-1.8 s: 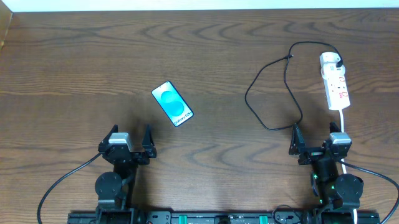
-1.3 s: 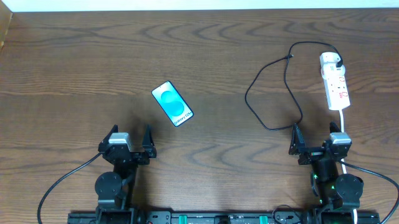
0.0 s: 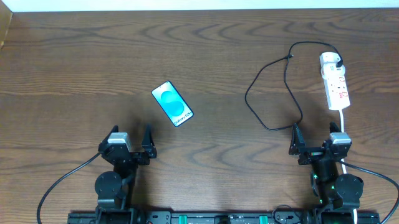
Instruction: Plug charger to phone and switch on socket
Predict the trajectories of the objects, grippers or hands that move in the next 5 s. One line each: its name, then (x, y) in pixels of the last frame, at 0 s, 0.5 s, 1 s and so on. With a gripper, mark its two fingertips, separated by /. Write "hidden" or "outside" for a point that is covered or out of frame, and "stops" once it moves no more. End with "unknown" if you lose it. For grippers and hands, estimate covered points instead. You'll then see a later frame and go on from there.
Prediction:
robot's left gripper: (118, 127)/(148, 126) (109, 113)/(140, 110) (95, 90)/(131, 85) (98, 79)/(134, 75) (97, 84)/(129, 69) (104, 90)/(133, 70) (110, 105)/(137, 79) (118, 103)/(145, 79) (132, 94)/(158, 74) (141, 95)/(166, 78) (146, 100)/(172, 87)

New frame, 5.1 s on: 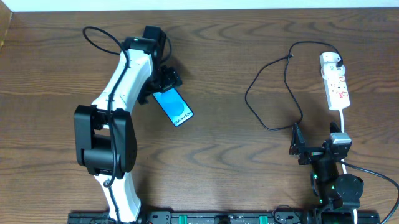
blue-screen smartphone: (173, 103) (173, 103) (173, 103) (173, 103) (172, 106) (172, 112) (175, 112) (182, 111) (191, 111) (199, 110) (206, 109)
robot's left gripper: (150, 100)/(175, 88) (158, 109)/(182, 96) (161, 108)/(185, 95) (161, 111)/(183, 97) (165, 110)/(181, 99) (164, 117)/(179, 105) (167, 116)/(182, 104) (177, 118)/(192, 104) (187, 118)/(201, 103) (195, 117)/(208, 100) (203, 115)/(214, 97)

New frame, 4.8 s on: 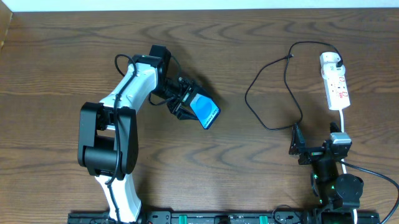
blue-screen smartphone: (203, 110) (211, 108) (213, 107) (214, 106) (214, 106) (214, 106) (214, 106) (214, 106) stops
robot's left gripper: (200, 116)/(212, 99) (206, 114)/(216, 95) (210, 112)/(218, 93) (210, 112)/(219, 93) (210, 112)/(219, 92) (210, 112)/(219, 92) (210, 112)/(219, 92) (209, 112)/(218, 93) (209, 110)/(218, 92) (209, 109)/(218, 91) (210, 106)/(219, 88)
robot's right gripper: (297, 125)/(330, 123) (297, 125)/(330, 123) (297, 125)/(330, 123) (297, 125)/(330, 123) (297, 125)/(330, 123) (298, 123)/(316, 127) (291, 126)/(296, 131) (294, 124)/(305, 129) (295, 127)/(313, 138) (279, 102)/(298, 113) (238, 115)/(263, 116)

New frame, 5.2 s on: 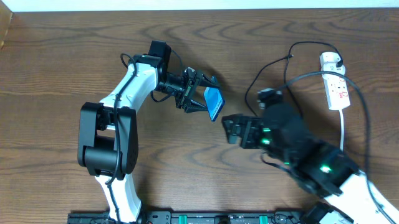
blue-screen smartphone: (214, 103) (214, 103) (214, 103) (214, 103) (224, 92) (233, 83) (235, 80) (232, 83) (231, 90) (224, 85) (213, 86)
robot's left gripper: (210, 106)/(219, 88) (210, 106)/(219, 88) (210, 106)/(219, 88) (210, 106)/(219, 88) (206, 103)/(218, 78) (160, 84)/(169, 60) (114, 148)/(145, 136) (117, 146)/(135, 127) (148, 110)/(151, 92) (184, 103)/(183, 83) (186, 103)/(179, 79)
robot's right gripper: (222, 119)/(251, 121) (206, 104)/(224, 106) (208, 106)/(218, 108) (213, 103)/(216, 104) (216, 103)/(216, 103) (242, 84)/(242, 84) (237, 83)/(237, 83) (230, 87)/(230, 87) (234, 93)/(234, 93) (230, 90)/(230, 90) (217, 92)/(217, 92)

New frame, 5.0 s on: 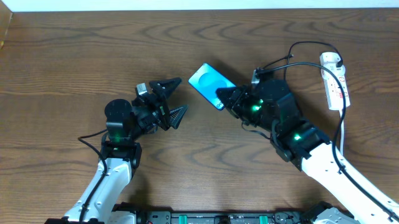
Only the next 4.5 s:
blue-screen smartphone: (213, 86) (202, 95) (193, 100) (191, 101) (187, 103) (184, 105) (181, 108) (182, 104) (189, 89) (211, 99)
robot's left gripper: (186, 103)/(179, 79) (187, 99)/(180, 80) (186, 95)/(181, 83) (185, 94)/(182, 86) (184, 92)/(182, 87) (184, 90)/(183, 89) (182, 99)/(182, 98) (172, 100)/(172, 99) (185, 80)/(185, 79) (216, 91)/(216, 90)
robot's right gripper: (217, 92)/(217, 92) (200, 100)/(200, 100) (196, 104)/(196, 104) (194, 105)/(194, 105) (190, 107)/(190, 107) (189, 106)/(189, 108) (186, 108)/(191, 115) (210, 95)/(230, 99) (247, 78)/(274, 87) (266, 54)/(292, 65)

